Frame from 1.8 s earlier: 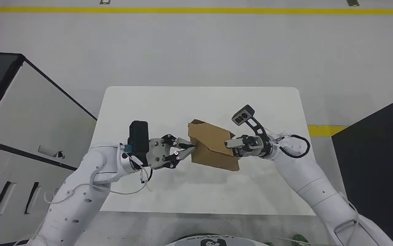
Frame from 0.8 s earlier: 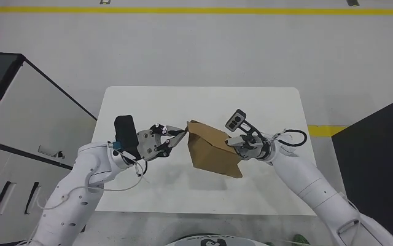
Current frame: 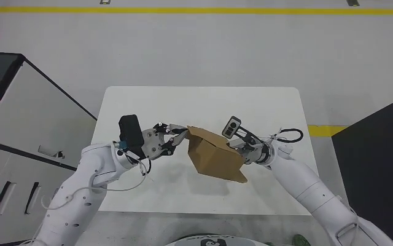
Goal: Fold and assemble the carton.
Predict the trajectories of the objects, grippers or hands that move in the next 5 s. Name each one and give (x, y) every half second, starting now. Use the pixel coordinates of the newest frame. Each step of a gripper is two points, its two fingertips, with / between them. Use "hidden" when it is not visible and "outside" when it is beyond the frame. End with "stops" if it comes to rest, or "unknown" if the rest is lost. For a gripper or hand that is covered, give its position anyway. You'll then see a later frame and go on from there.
robot's left gripper: (190, 128)/(190, 129) (194, 133)/(194, 134) (198, 135)/(198, 136) (198, 135)/(198, 135) (197, 134)/(197, 134) (198, 134)/(199, 134) (196, 131)/(196, 132) (193, 131)/(194, 131) (198, 135)/(198, 135) stops

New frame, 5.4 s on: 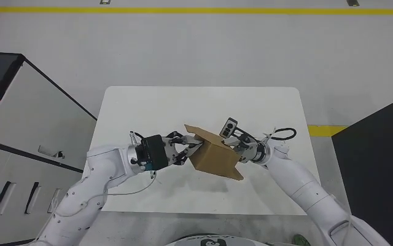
robot's left gripper: (204, 140)/(204, 141) (202, 141)/(202, 141) (202, 141)/(202, 141) (204, 144)/(204, 145) (201, 141)/(201, 142) (204, 143)/(205, 143) (205, 142)/(205, 143) (206, 143)/(206, 143) (207, 144)/(207, 144) (197, 136)/(197, 137) (188, 131)/(188, 132)

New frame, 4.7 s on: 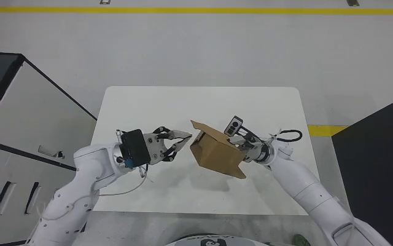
robot's left gripper: (192, 134)/(192, 135) (187, 128)/(187, 128) (192, 129)/(192, 129) (194, 134)/(194, 134) (199, 142)/(199, 143) (199, 143)/(200, 143) (203, 147)/(204, 148) (205, 150)/(205, 151) (205, 146)/(205, 146) (204, 148)/(204, 148) (207, 149)/(207, 150)
robot's right gripper: (227, 144)/(226, 144) (224, 144)/(224, 144) (222, 151)/(222, 151) (227, 151)/(227, 152) stops

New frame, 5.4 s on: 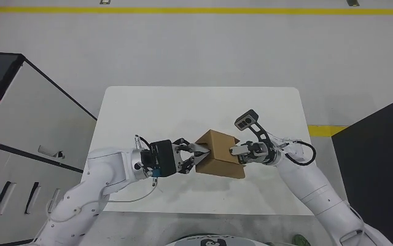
brown cardboard carton: (219, 154) (217, 154) (218, 153) (220, 152) (220, 152) (223, 149) (220, 152) (222, 149) (224, 146) (225, 143) (228, 139)
robot's left gripper: (211, 150)/(211, 150) (208, 145)/(209, 146) (202, 139)/(202, 140) (188, 128)/(188, 128) (181, 122)/(181, 123) (172, 122)/(172, 122) (168, 121)/(168, 121) stops
robot's right gripper: (228, 154)/(227, 154) (228, 154)/(227, 154) (228, 153)/(227, 153) (231, 152)/(230, 152) (231, 154)/(231, 155) (238, 150)/(238, 150) (235, 153)/(235, 153) (237, 152)/(237, 152) (244, 148)/(243, 148) (243, 147)/(242, 147) (236, 144)/(236, 144)

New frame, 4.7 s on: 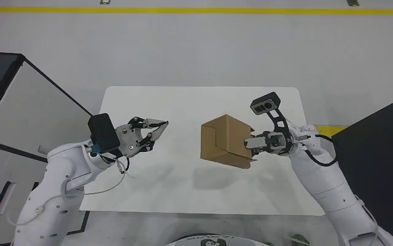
brown cardboard carton: (226, 141) (229, 137) (237, 123) (232, 119) (229, 119) (228, 122) (228, 124) (222, 129) (218, 132) (211, 135) (209, 136)
robot's left gripper: (168, 121)/(168, 121) (168, 121)/(168, 121) (168, 121)/(168, 121) (168, 121)/(168, 121) (167, 118)/(170, 124) (151, 99)/(174, 150) stops
robot's right gripper: (241, 146)/(241, 146) (237, 144)/(236, 144) (233, 131)/(233, 131) (227, 128)/(228, 127) (227, 129)/(227, 129) (227, 134)/(227, 134) (227, 136)/(228, 136) (222, 141)/(223, 141) (219, 142)/(219, 142) (211, 145)/(211, 145) (211, 146)/(211, 145)

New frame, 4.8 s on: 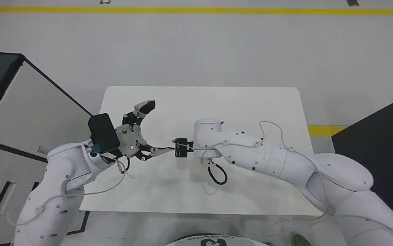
robot's left gripper: (150, 98)/(174, 151) (150, 98)/(174, 151) (150, 98)/(174, 151) (150, 98)/(174, 151) (150, 98)/(174, 151) (150, 98)/(174, 151) (150, 98)/(174, 151) (150, 98)/(174, 151) (150, 98)/(174, 151) (150, 98)/(174, 151) (170, 118)/(186, 163)
robot's right gripper: (210, 146)/(210, 145) (212, 146)/(212, 146) (212, 146)/(211, 146) (210, 153)/(210, 137) (209, 158)/(213, 124) (213, 158)/(226, 121) (220, 160)/(234, 124) (227, 152)/(240, 124) (236, 147)/(238, 132) (246, 137)/(239, 140) (246, 138)/(239, 140)

